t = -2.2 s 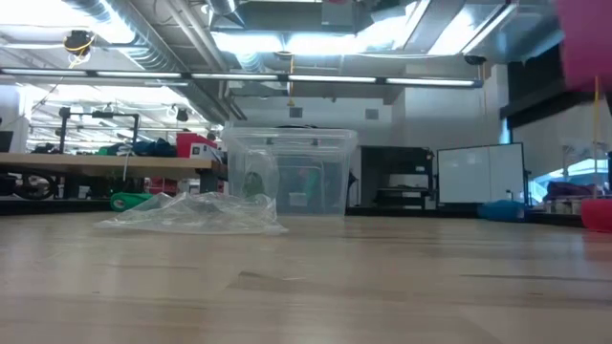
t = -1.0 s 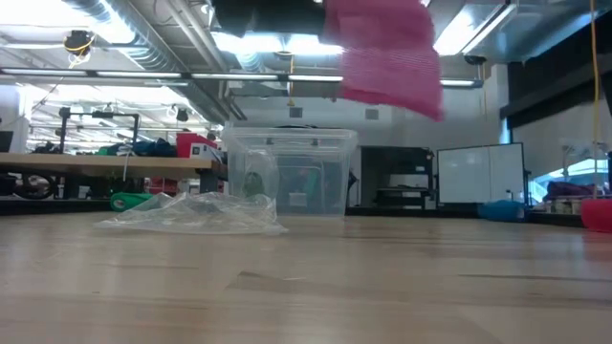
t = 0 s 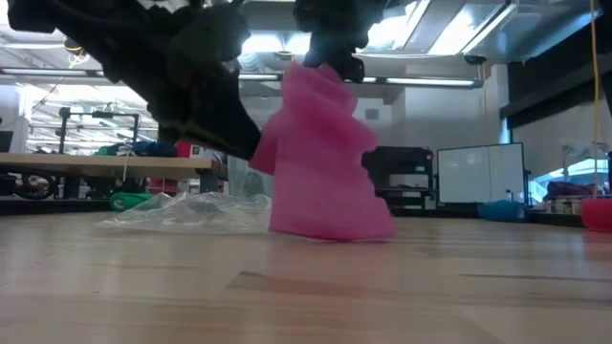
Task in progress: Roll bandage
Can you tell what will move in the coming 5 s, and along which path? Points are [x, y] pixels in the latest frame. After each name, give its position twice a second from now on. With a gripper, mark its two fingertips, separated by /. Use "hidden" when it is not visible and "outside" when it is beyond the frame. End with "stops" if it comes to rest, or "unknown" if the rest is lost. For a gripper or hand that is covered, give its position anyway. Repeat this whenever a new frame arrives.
pink bandage: [323, 161] [326, 170] [328, 180] [342, 131] [375, 75] [367, 83] [368, 82] [369, 82] [371, 80] [366, 82] [351, 60]
robot's left gripper: [266, 158]/[267, 157] [278, 146]/[279, 146] [279, 147]/[280, 146] [300, 63]/[300, 61] [315, 22]/[316, 20] [315, 23]/[316, 20] [315, 19]/[315, 17] [313, 16]/[314, 13] [313, 16]/[314, 13] [313, 20]/[314, 18] [305, 11]/[306, 8]
robot's right gripper: [307, 73]/[315, 94] [295, 42]/[298, 71] [382, 37]/[380, 67] outside [486, 67]/[454, 90] [454, 86]/[438, 98] [438, 54]/[425, 67] [451, 79]/[437, 90] [426, 46]/[416, 60] outside outside

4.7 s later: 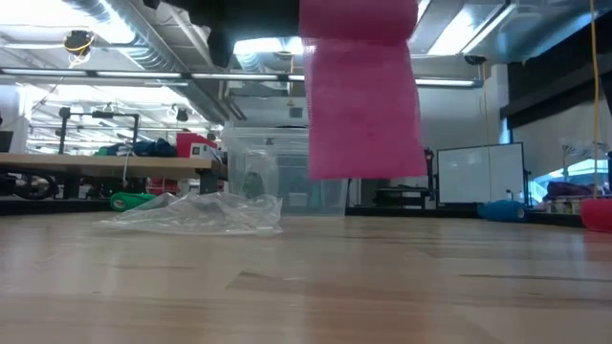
pink bandage: [361, 84] [355, 49] [391, 39] [413, 64] [396, 99] [383, 120] [378, 118] [379, 117] [379, 117] [378, 117] [370, 115]
robot's left gripper: [313, 26]/[313, 24] outside outside outside outside outside outside outside outside outside outside
robot's right gripper: outside outside [354, 14]/[357, 19] outside/[403, 11] outside outside outside outside outside outside outside

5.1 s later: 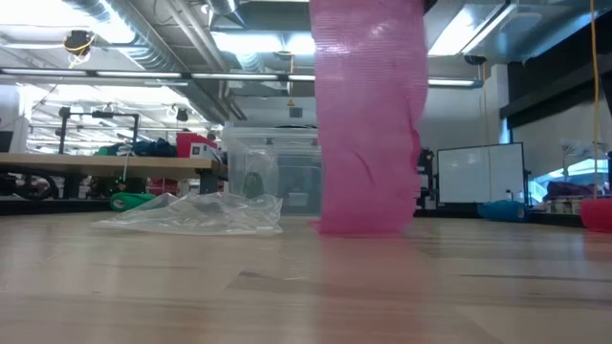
pink bandage: [368, 115] [366, 114] [364, 112] [362, 112] [369, 109] [398, 112] [514, 107] hidden hidden hidden hidden

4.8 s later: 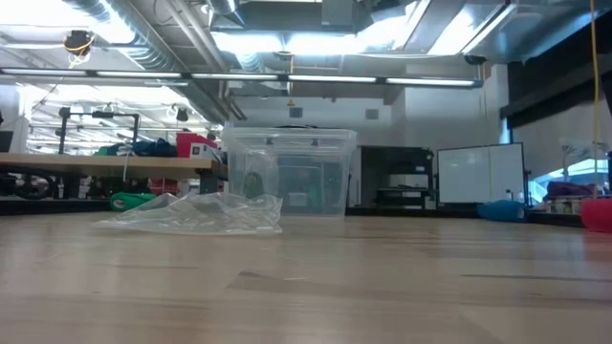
pink bandage: hidden [349, 3] hidden hidden [352, 13] [362, 32] [356, 59] [354, 65] [356, 63] [360, 59] [369, 44]
robot's left gripper: outside outside outside outside outside [324, 30]/[325, 29] [325, 31]/[326, 30] outside outside outside outside
robot's right gripper: outside outside outside outside outside/[335, 23] [345, 12]/[344, 34] outside/[404, 14] outside outside outside outside

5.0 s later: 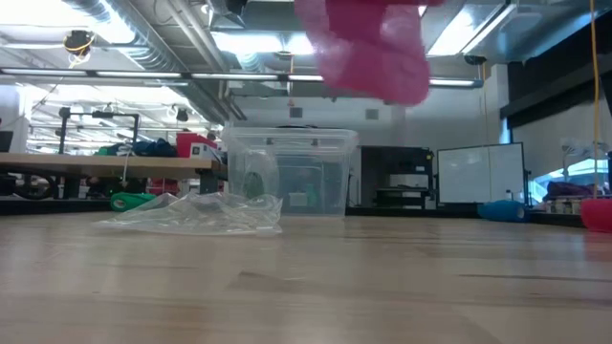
pink bandage: [369, 44] [366, 76] [361, 106] [355, 125] [361, 128] [363, 128] [367, 119] [383, 83] [404, 97] [429, 113] [421, 110]
robot's right gripper: outside outside [415, 49]/[413, 53] outside outside outside outside outside outside outside outside

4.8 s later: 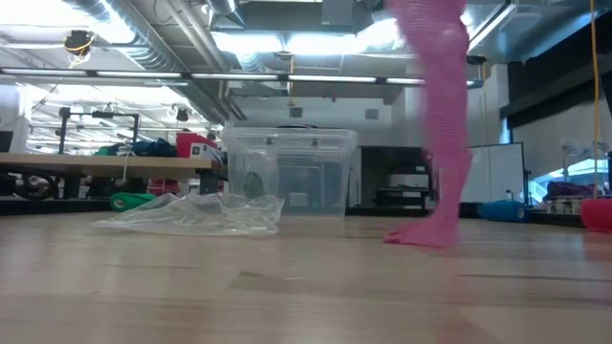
pink bandage: [439, 113] [394, 105] [354, 99] [361, 100] [356, 101] [362, 101] [362, 101] [353, 99] [347, 96] [336, 90] [334, 97]
robot's right gripper: outside outside outside outside outside outside outside outside outside outside outside/[440, 6]

